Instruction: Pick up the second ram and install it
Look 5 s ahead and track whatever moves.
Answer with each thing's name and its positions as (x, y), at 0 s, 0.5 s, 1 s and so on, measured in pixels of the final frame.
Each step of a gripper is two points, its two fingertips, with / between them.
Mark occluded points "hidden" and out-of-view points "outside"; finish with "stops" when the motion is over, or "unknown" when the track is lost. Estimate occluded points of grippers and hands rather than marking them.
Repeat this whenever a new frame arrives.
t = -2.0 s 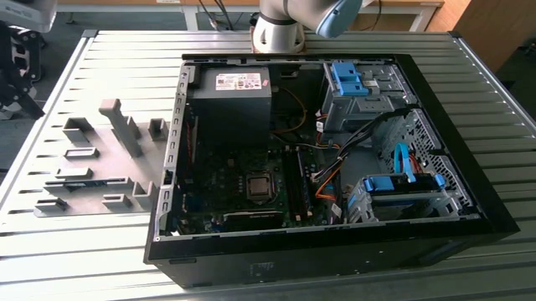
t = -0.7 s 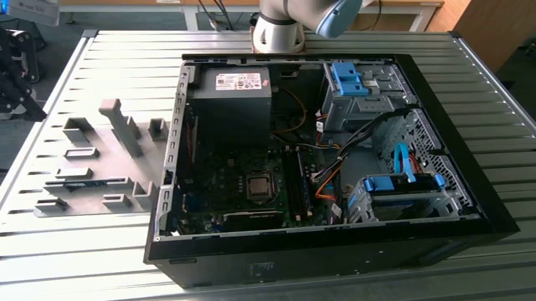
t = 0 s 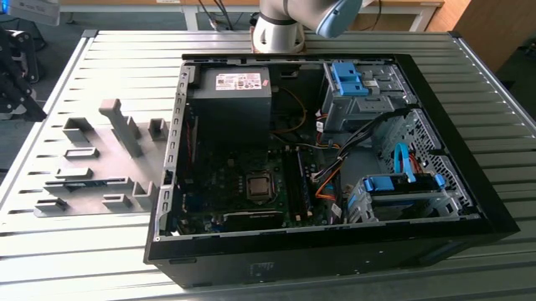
gripper: (38, 125)/(38, 125) (42, 124)/(37, 131) (45, 127)/(38, 138) (46, 131)/(39, 142) (49, 131)/(40, 147) (50, 132)/(41, 148) (51, 133)/(42, 149) (53, 134)/(44, 150) (54, 136)/(45, 151) stops

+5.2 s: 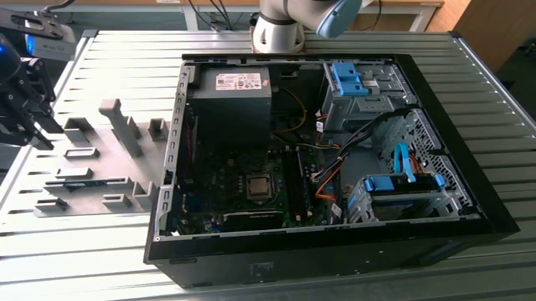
gripper: (56, 138)/(48, 154) (56, 138)/(48, 154) (56, 139)/(48, 154) (58, 142)/(50, 157) (60, 147)/(52, 162) (62, 150)/(54, 166) (65, 154)/(57, 169) (67, 156)/(59, 171) (68, 157)/(61, 172) (70, 159)/(63, 174) (72, 162)/(65, 177)

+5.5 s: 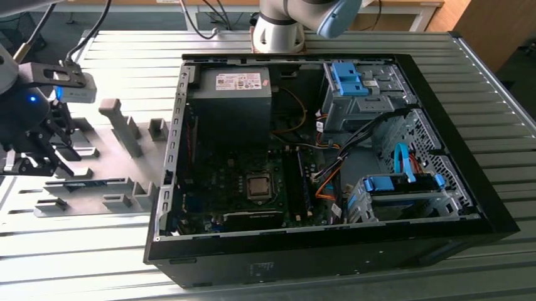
gripper: (75, 165)/(68, 180) (77, 168)/(71, 182) (78, 170)/(72, 184) (79, 172)/(72, 186) (80, 174)/(74, 188) (81, 174)/(75, 188) (83, 177)/(77, 191) (85, 179)/(79, 193) (86, 180)/(80, 194) stops

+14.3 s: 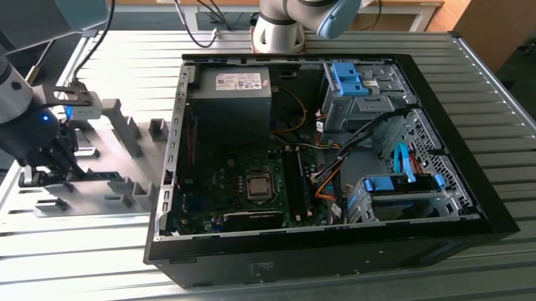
RAM stick: (80, 177) (79, 175) (77, 174) (76, 172) (76, 171) (76, 171) (74, 170) stops
gripper: (78, 181)/(77, 183) (76, 179)/(75, 181) (74, 177)/(73, 179) (73, 176)/(72, 178) (73, 175)/(72, 178) (73, 175)/(72, 178) (71, 174)/(71, 176) stops

